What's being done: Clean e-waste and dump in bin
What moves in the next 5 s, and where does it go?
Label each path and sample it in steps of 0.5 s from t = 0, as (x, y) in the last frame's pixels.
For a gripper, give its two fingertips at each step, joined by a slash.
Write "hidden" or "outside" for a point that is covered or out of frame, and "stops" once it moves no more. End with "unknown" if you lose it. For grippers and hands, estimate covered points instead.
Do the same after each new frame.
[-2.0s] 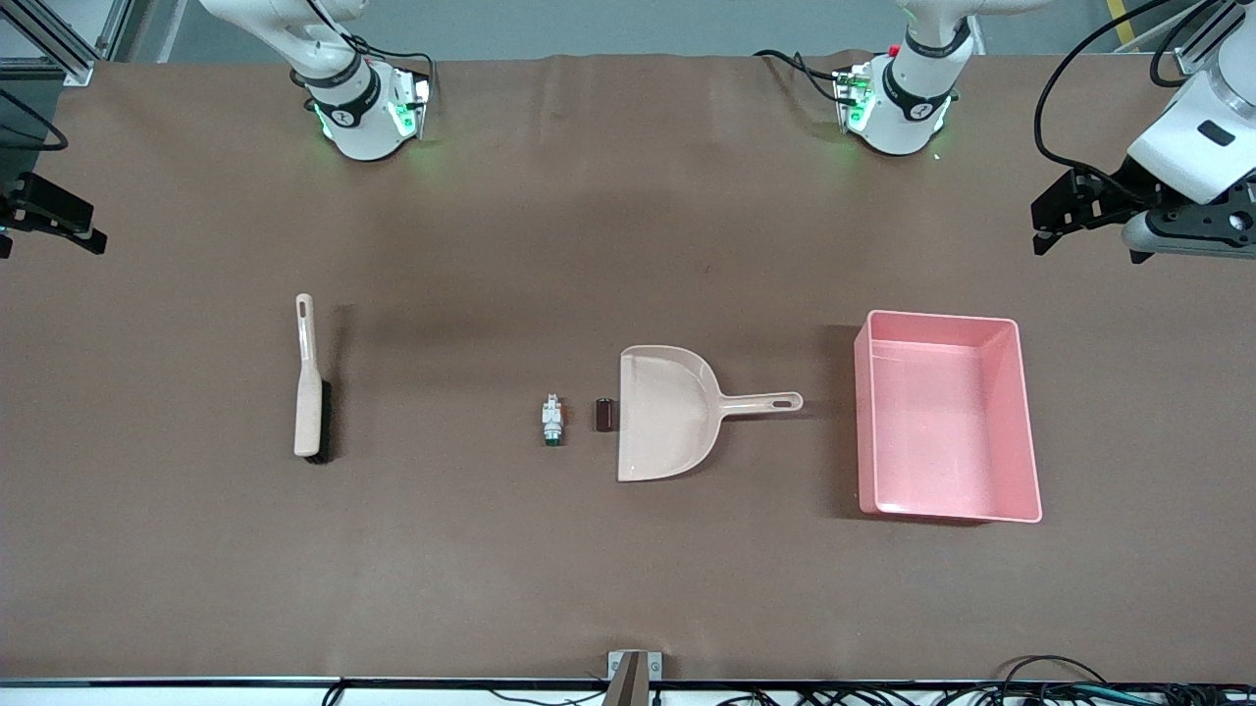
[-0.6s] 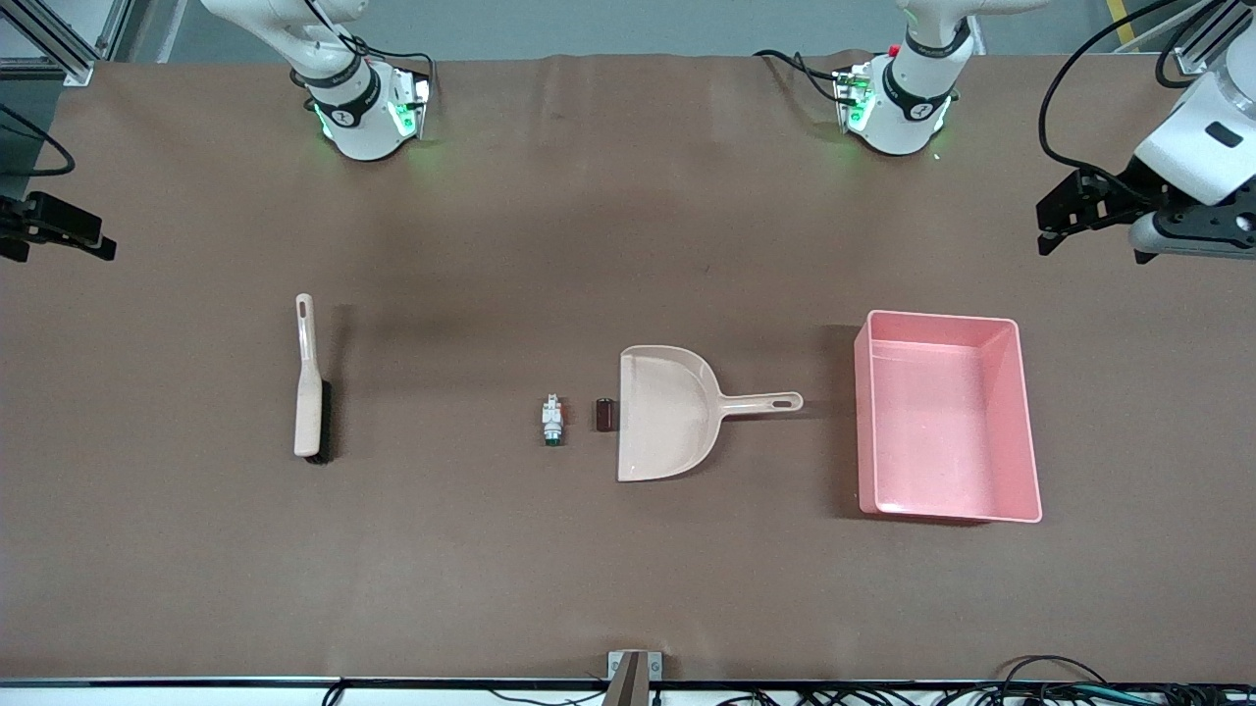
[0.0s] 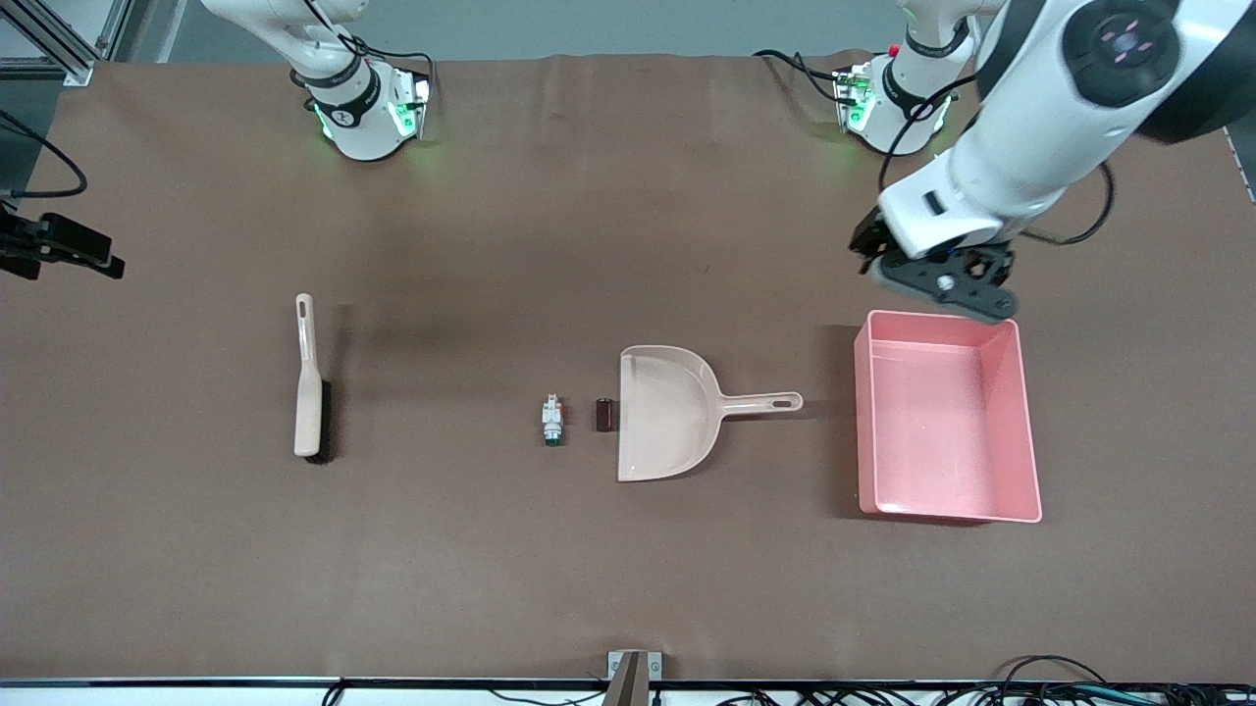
robot's left gripper: (868, 270)/(941, 296) (791, 300)/(851, 335) (763, 352)/(803, 398) (753, 369)/(775, 420) (739, 373)/(752, 423) (739, 385)/(747, 431) (734, 385)/(740, 426) (734, 389)/(738, 421) stops
robot's right gripper: (41, 272)/(119, 271) (116, 287)/(182, 286) (168, 313)/(227, 312) (206, 327)/(261, 327) (257, 352)/(309, 348) (280, 361)/(329, 356) (287, 362)/(330, 357) (286, 358)/(322, 353) stops

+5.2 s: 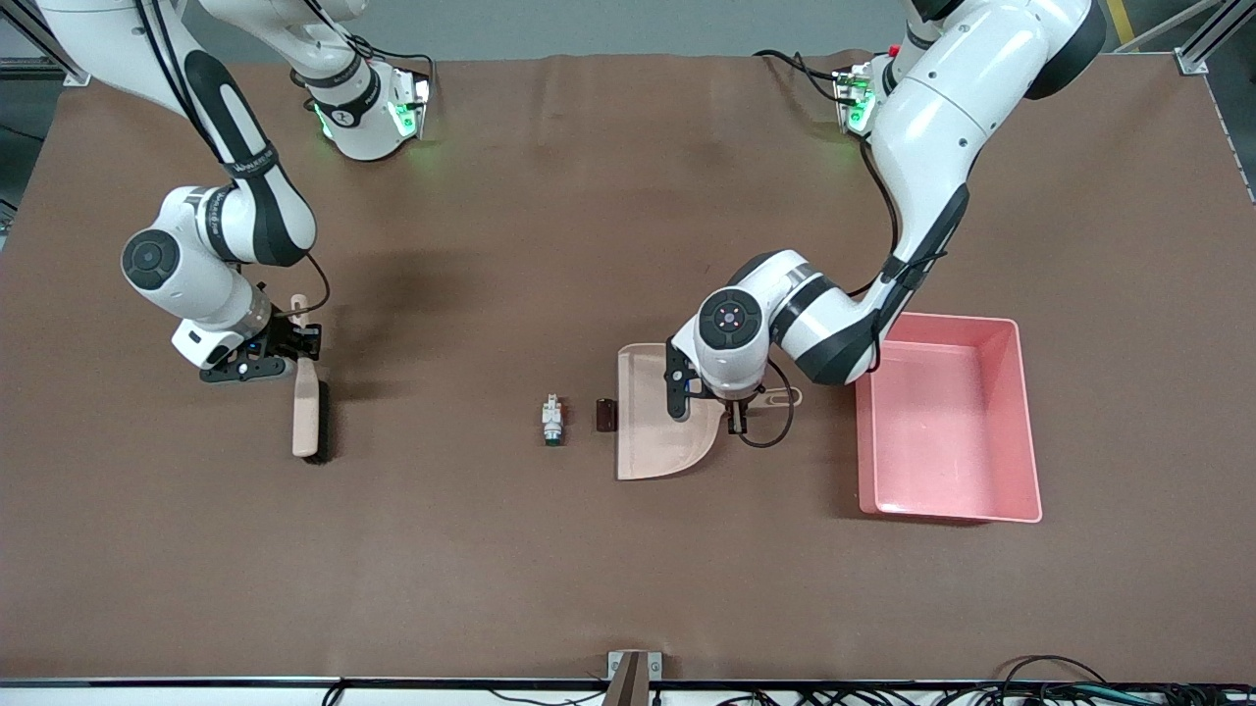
beige hand brush: (308, 388) (374, 409) (433, 402) (485, 396) (527, 388) (553, 382) (568, 380) (589, 378) (612, 371) (617, 371) (573, 387)
white and green push-button switch: (552, 420) (552, 420) (552, 420) (552, 420) (555, 420) (567, 419) (582, 418) (600, 420) (622, 422) (635, 423) (633, 423)
dark brown capacitor: (606, 414) (606, 414) (606, 414) (606, 414) (606, 414) (606, 414) (608, 414) (622, 414) (658, 417) (699, 422) (698, 422)
robot's right gripper: (298, 357)/(314, 355) (380, 378)/(394, 377) (418, 365)/(432, 366) (486, 366)/(500, 368) (533, 351)/(547, 352) (553, 349)/(567, 351) (567, 349)/(581, 350) (592, 346)/(606, 348) (618, 336)/(632, 339) (632, 330)/(646, 334) (587, 349)/(601, 352)

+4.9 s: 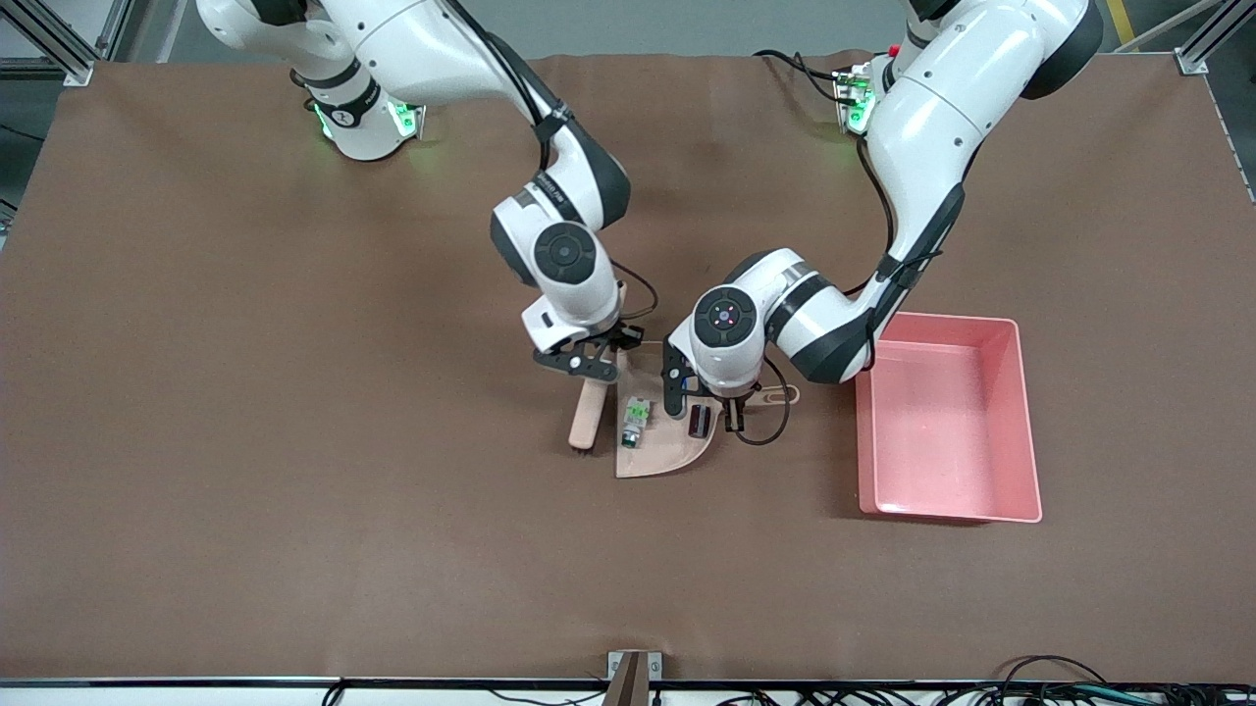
beige hand brush: (597, 380) (496, 406) (381, 395) (288, 343) (263, 336) (268, 339) stops
beige dustpan: (675, 406) (670, 410) (646, 416) (646, 418) (762, 430) (913, 442) (1015, 440) (1039, 426) (1059, 426) (1033, 427) (881, 425)
white and green push-button switch: (634, 422) (629, 426) (603, 429) (611, 428) (732, 440) (880, 451) (982, 448) (973, 434) (899, 435) (881, 426) (881, 426)
dark brown capacitor: (699, 422) (693, 424) (667, 434) (671, 435) (793, 438) (943, 451) (1048, 448) (1007, 431) (930, 430) (893, 435) (893, 435)
robot's left gripper: (732, 396)/(733, 414) (727, 399)/(728, 417) (699, 409)/(700, 427) (710, 408)/(712, 428) (834, 405)/(840, 427) (993, 420)/(1001, 443) (1100, 418)/(1108, 442) (1122, 408)/(1128, 431) (1150, 405)/(1157, 428) (1139, 412)/(1146, 436) (962, 409)/(966, 432)
robot's right gripper: (602, 342)/(616, 345) (503, 371)/(517, 376) (379, 358)/(394, 361) (287, 307)/(300, 308) (265, 302)/(278, 303) (272, 306)/(284, 307) (257, 305)/(293, 309) (230, 318)/(278, 324) (139, 326)/(198, 329) (54, 295)/(123, 296) (51, 245)/(127, 246)

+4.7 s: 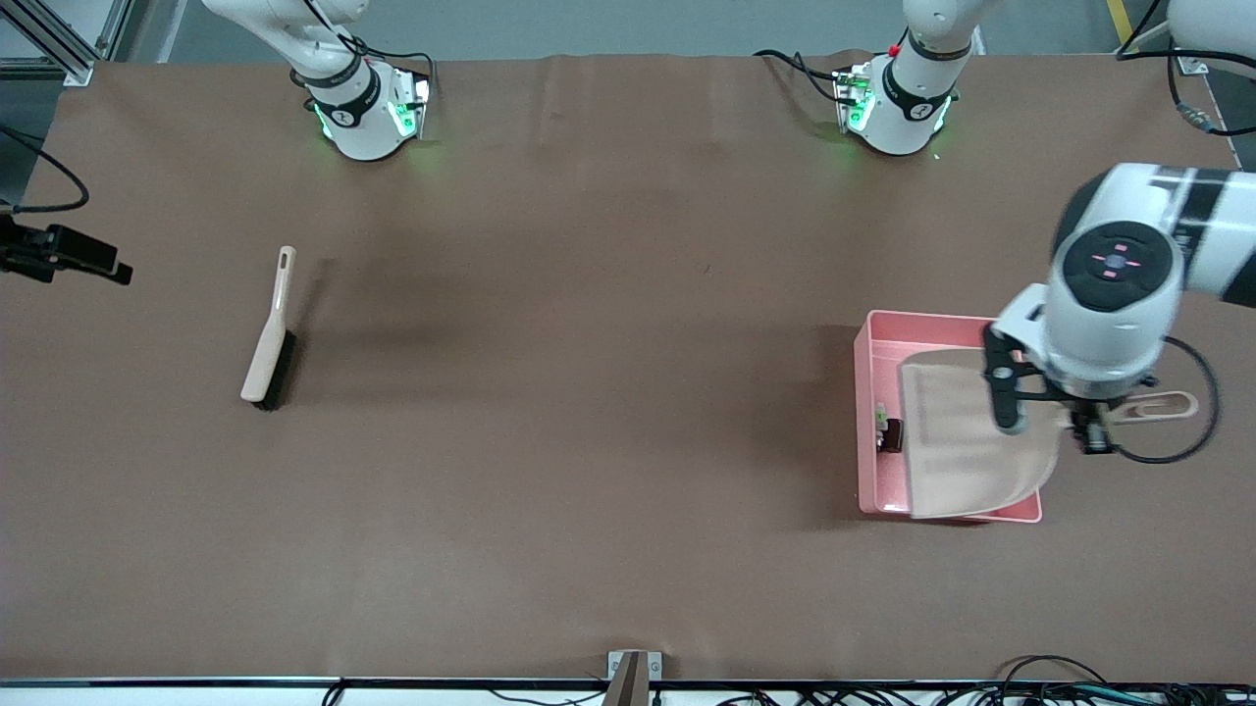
beige dustpan: (993, 429) (796, 424) (715, 429) (705, 419) stops
robot's left gripper: (1074, 412)/(1080, 436) (853, 404)/(857, 425) (772, 417)/(775, 436) (763, 412)/(764, 430) (761, 406)/(763, 434) (771, 400)/(787, 457) (817, 401)/(865, 453) (859, 376)/(933, 406) (990, 326)/(1076, 336) (1010, 265)/(1090, 263) (1010, 246)/(1090, 243)
robot's right gripper: (56, 274)/(128, 275) (23, 239)/(103, 239) (22, 250)/(106, 245) outside/(86, 247) outside/(89, 248) stops

